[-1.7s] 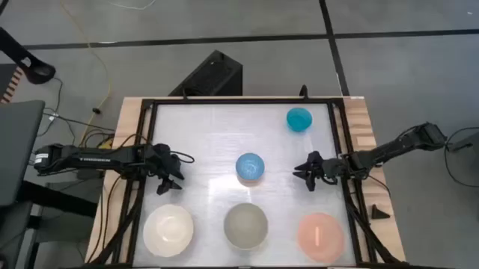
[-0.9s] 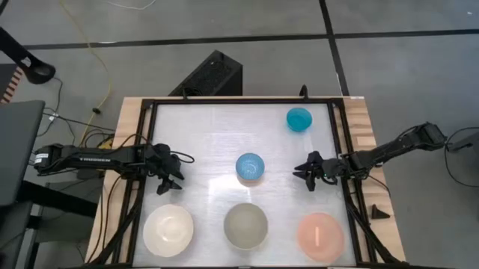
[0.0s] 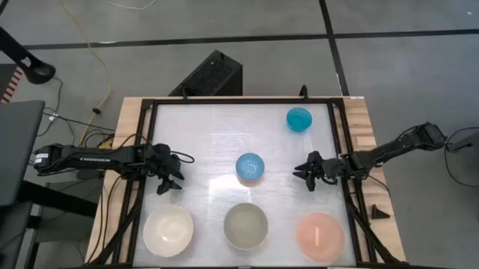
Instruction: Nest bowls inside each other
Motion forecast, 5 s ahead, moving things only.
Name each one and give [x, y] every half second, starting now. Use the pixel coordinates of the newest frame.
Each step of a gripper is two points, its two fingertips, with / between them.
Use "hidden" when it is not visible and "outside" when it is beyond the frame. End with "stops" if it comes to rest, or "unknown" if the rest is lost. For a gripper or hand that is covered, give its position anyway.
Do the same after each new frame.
pink bowl: [320, 237] [320, 237] [320, 237] [320, 237] [320, 237] [320, 237] [320, 237] [320, 237] [320, 238] [316, 238] [304, 234]
robot's left gripper: [183, 180]/[182, 189] [186, 176]/[186, 184] [192, 155]/[197, 153] [189, 151]/[194, 146] [195, 130]/[194, 127] [194, 115]/[191, 123] [194, 120]/[194, 132] stops
robot's right gripper: [293, 174]/[295, 168] [292, 173]/[294, 168] [287, 165]/[289, 163] [289, 148]/[289, 148] [330, 107]/[323, 102] [289, 157]/[285, 150] [307, 188]/[306, 180] [315, 212]/[315, 201] [316, 217]/[317, 208] [311, 220]/[312, 213] [300, 223]/[300, 221]

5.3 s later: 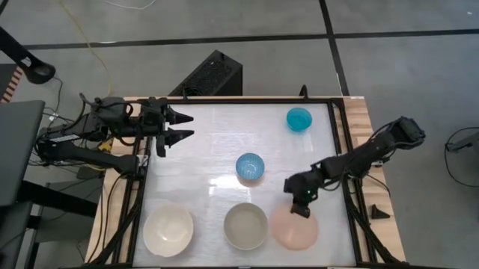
pink bowl: [294, 226] [269, 203] [230, 206] [192, 211] [187, 216] [192, 224] [213, 235] [217, 238] stops
grey bowl: [245, 226] [245, 226] [245, 226] [245, 226] [245, 226] [247, 226] [251, 226] [259, 224] [263, 223] stops
robot's left gripper: [193, 119]/[194, 131] [195, 118]/[196, 130] [184, 102]/[184, 114] [168, 95]/[167, 107] [171, 99]/[171, 111] [171, 99]/[171, 111] [175, 110]/[174, 120] [161, 146]/[162, 154] [160, 176]/[161, 184] [165, 191]/[166, 199] [166, 198]/[166, 207]
robot's right gripper: [290, 212]/[290, 211] [261, 184]/[260, 183] [220, 190]/[219, 188] [179, 193]/[178, 191] [174, 200]/[174, 198] [174, 206]/[174, 198] [171, 201]/[171, 193] [181, 197]/[181, 190] [206, 173]/[207, 165] [222, 182]/[223, 172] [222, 198]/[223, 188]

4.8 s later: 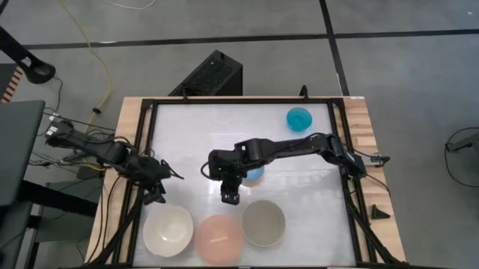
pink bowl: [219, 240] [219, 240] [219, 240] [220, 240] [220, 240] [221, 240] [221, 240] [221, 240] [219, 238] [215, 223] [211, 207]
white bowl: [168, 230] [168, 230] [167, 226] [178, 214] [190, 202] [201, 190] stops
robot's left gripper: [165, 195]/[166, 203] [164, 201]/[164, 209] [171, 204]/[171, 205] [185, 186]/[185, 186] [194, 170]/[195, 171] [197, 170]/[198, 173] [199, 144]/[202, 152] [185, 122]/[188, 130] [181, 121]/[184, 129] stops
robot's right gripper: [221, 195]/[223, 186] [221, 200]/[224, 191] [222, 201]/[225, 192] [222, 203]/[225, 193] [227, 208]/[230, 198] [228, 213]/[232, 204] [220, 218]/[225, 209] [223, 219]/[229, 212] [226, 221]/[226, 220] [208, 226]/[208, 225] [205, 180]/[205, 179]

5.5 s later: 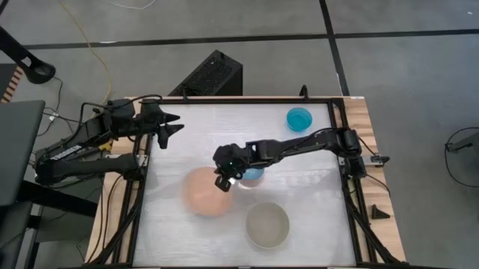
grey bowl: [267, 225] [267, 225] [267, 225] [267, 225] [267, 225] [267, 225] [263, 228] [257, 233] [245, 238] [216, 206] [208, 197]
robot's right gripper: [215, 170]/[215, 169] [210, 174]/[211, 173] [207, 180]/[211, 174] [211, 177]/[216, 168] [233, 206]/[238, 196] [261, 208]/[265, 198] [272, 209]/[275, 199] [263, 215]/[265, 212] [250, 221]/[250, 220] [213, 191]/[213, 190] [205, 179]/[206, 178]

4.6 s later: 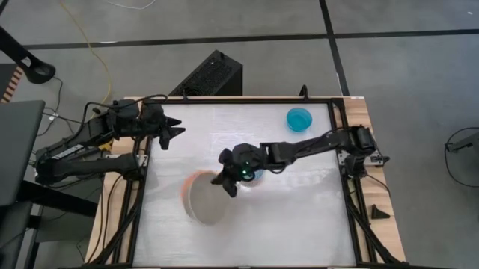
pink bowl: [204, 194] [205, 194] [208, 196] [213, 200] stops
white bowl: [204, 194] [205, 194] [208, 197] [213, 200] stops
small blue and orange bowl: [250, 167] [250, 167] [250, 167] [250, 167] [250, 167] [250, 167] [250, 167] [250, 167] [250, 167] [254, 161] [251, 151]
robot's left gripper: [181, 122]/[185, 128] [181, 120]/[185, 126] [181, 120]/[185, 125] [181, 120]/[185, 125] [184, 129]/[187, 135] [196, 141]/[197, 149] [200, 140]/[200, 148] [201, 139]/[202, 146] stops
robot's right gripper: [212, 184]/[212, 183] [205, 181]/[205, 179] [213, 179]/[213, 177] [209, 180]/[209, 174] [210, 170]/[214, 159] [242, 151]/[248, 141] [249, 178]/[252, 167] [252, 183]/[254, 173] [253, 184]/[255, 175] [254, 183]/[255, 179] [250, 167]/[250, 166]

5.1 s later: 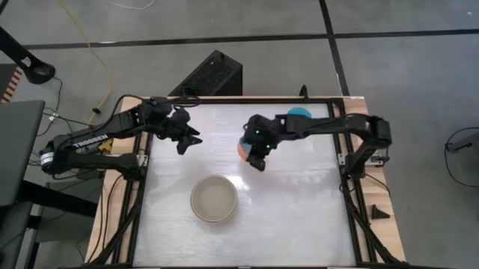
small blue and orange bowl: [250, 149] [228, 169] [220, 184] [216, 198] [212, 196] stops
small teal bowl: [299, 120] [299, 120] [299, 120] [299, 120] [299, 120] [299, 120] [299, 120] [299, 120] [299, 120] [299, 120] [296, 129]
robot's left gripper: [200, 134]/[202, 140] [193, 112]/[197, 117] [189, 108]/[194, 112] stops
robot's right gripper: [246, 163]/[247, 161] [225, 178]/[225, 176] [212, 200]/[212, 198] [219, 212]/[219, 210] [214, 220]/[213, 212] [206, 205]/[206, 192] [249, 156]/[253, 145] [265, 135]/[271, 125] [281, 130]/[288, 122] [290, 124]/[298, 117] [288, 143]/[294, 140]

